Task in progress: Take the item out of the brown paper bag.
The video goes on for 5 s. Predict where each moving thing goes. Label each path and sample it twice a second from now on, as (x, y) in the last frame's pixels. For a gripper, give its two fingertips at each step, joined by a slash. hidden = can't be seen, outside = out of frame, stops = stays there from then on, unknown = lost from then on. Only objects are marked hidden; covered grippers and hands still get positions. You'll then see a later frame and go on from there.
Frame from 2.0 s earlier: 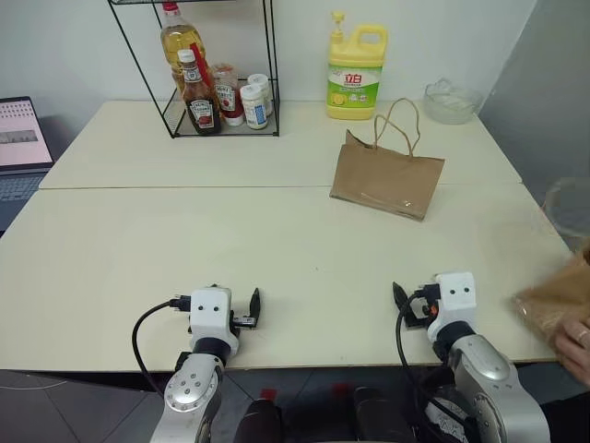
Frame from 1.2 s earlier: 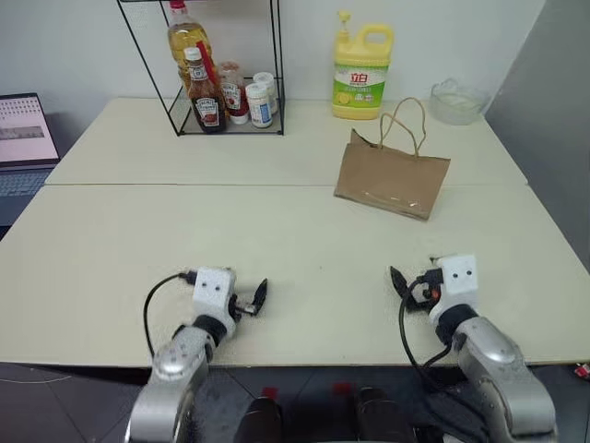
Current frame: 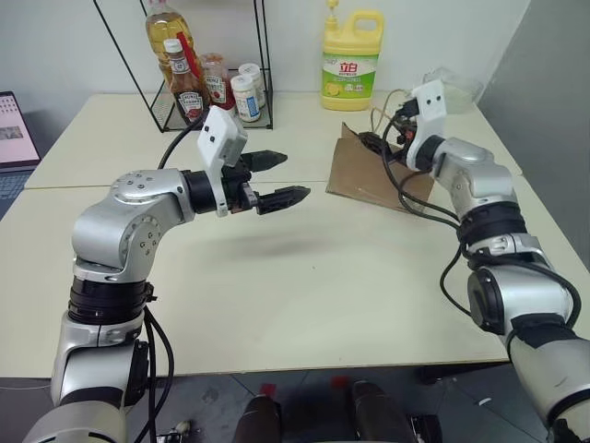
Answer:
brown paper bag with handles: (381, 167) (376, 168) (371, 169) (328, 176) (284, 191) (282, 197) (279, 203) (284, 203) (290, 204) (285, 224) (293, 267)
left gripper: (288, 157)/(311, 190) (282, 163)/(306, 195) (276, 169)/(301, 200) (254, 198)/(284, 223) (226, 215)/(264, 236) (225, 215)/(262, 237) (223, 215)/(260, 238) (205, 184)/(240, 210) (196, 120)/(227, 151) (253, 174)/(260, 213) (272, 234)/(267, 278)
right gripper: (358, 135)/(392, 119) (356, 131)/(376, 121) (355, 127)/(360, 123) (311, 134)/(313, 131) (265, 152)/(267, 146) (267, 162)/(272, 147) (268, 173)/(277, 147) (312, 198)/(326, 166) (337, 226)/(364, 199) (362, 219)/(396, 199) (379, 220)/(411, 202)

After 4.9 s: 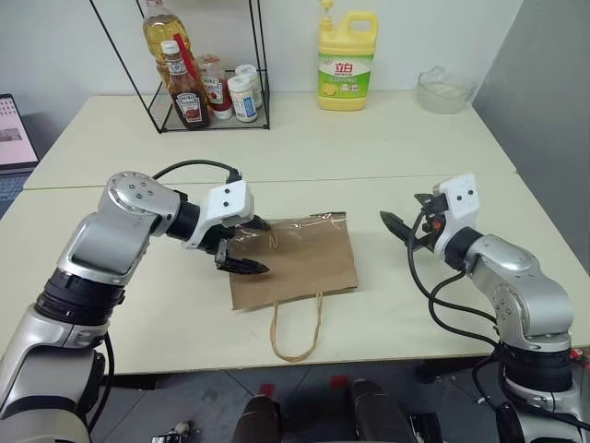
left gripper: (270, 227)/(269, 269) (279, 260)/(257, 313) (299, 290)/(276, 338) (298, 291)/(276, 338) (298, 292)/(277, 339) (294, 290)/(273, 336) (287, 286)/(265, 332) (293, 292)/(271, 338) (295, 299)/(274, 342) (305, 308)/(289, 344) (312, 304)/(305, 323)
right gripper: (380, 211)/(414, 196) (373, 256)/(400, 227) (372, 272)/(395, 242) (375, 280)/(399, 250) (379, 288)/(403, 258) (381, 291)/(404, 259) (382, 293)/(405, 260) (380, 289)/(403, 258) (379, 288)/(403, 255) (379, 287)/(402, 255) (377, 289)/(396, 273)

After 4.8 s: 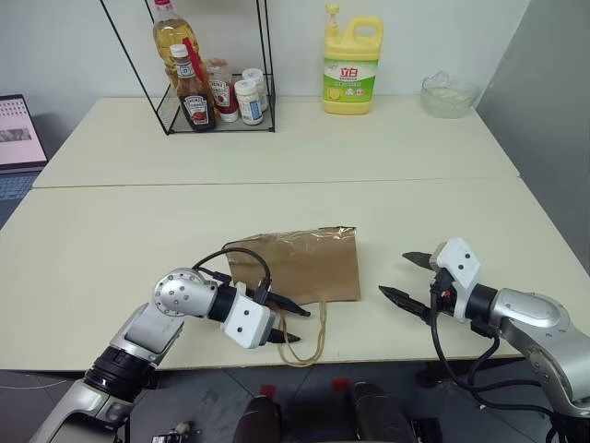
brown paper bag with handles: (294, 272) (294, 262) (294, 253) (294, 251) (294, 250) (295, 248) (299, 241) (304, 237) (305, 234) (302, 231) (302, 226)
left gripper: (311, 315)/(301, 339) (315, 288)/(311, 300) (316, 264)/(317, 268) (317, 261)/(318, 265) (318, 258)/(319, 262) (316, 245)/(317, 249) (309, 187)/(311, 191) (305, 171)/(307, 175) (302, 167)/(303, 171) (301, 163)/(302, 167) (301, 161)/(303, 165)
right gripper: (379, 286)/(402, 255) (375, 292)/(387, 300) (360, 298)/(365, 335) (342, 298)/(345, 322) (324, 299)/(325, 309) (314, 298)/(313, 301) (314, 297)/(313, 299) (345, 284)/(343, 309) (357, 273)/(361, 286) (319, 257)/(326, 239) (286, 236)/(287, 233)

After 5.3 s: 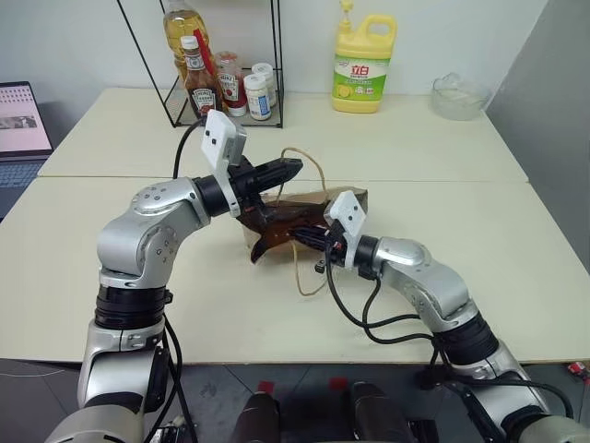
brown paper bag with handles: (302, 224) (301, 226) (300, 226) (307, 232) (304, 236) (302, 234) (308, 234) (304, 224) (303, 221) stops
orange soda bottle with blue cap: (298, 231) (299, 234) (298, 232) (304, 237) (305, 238) (305, 239) (305, 236) (313, 232) (434, 146) (425, 214) (415, 226)
right gripper: (289, 234)/(290, 231) (309, 242)/(310, 239) (308, 229)/(310, 225) (313, 240)/(319, 226) (312, 253)/(311, 221) (310, 256)/(308, 221) (313, 251)/(308, 220) (325, 253)/(327, 205) (420, 174)/(456, 132) (424, 235)/(442, 205) (418, 244)/(437, 213)

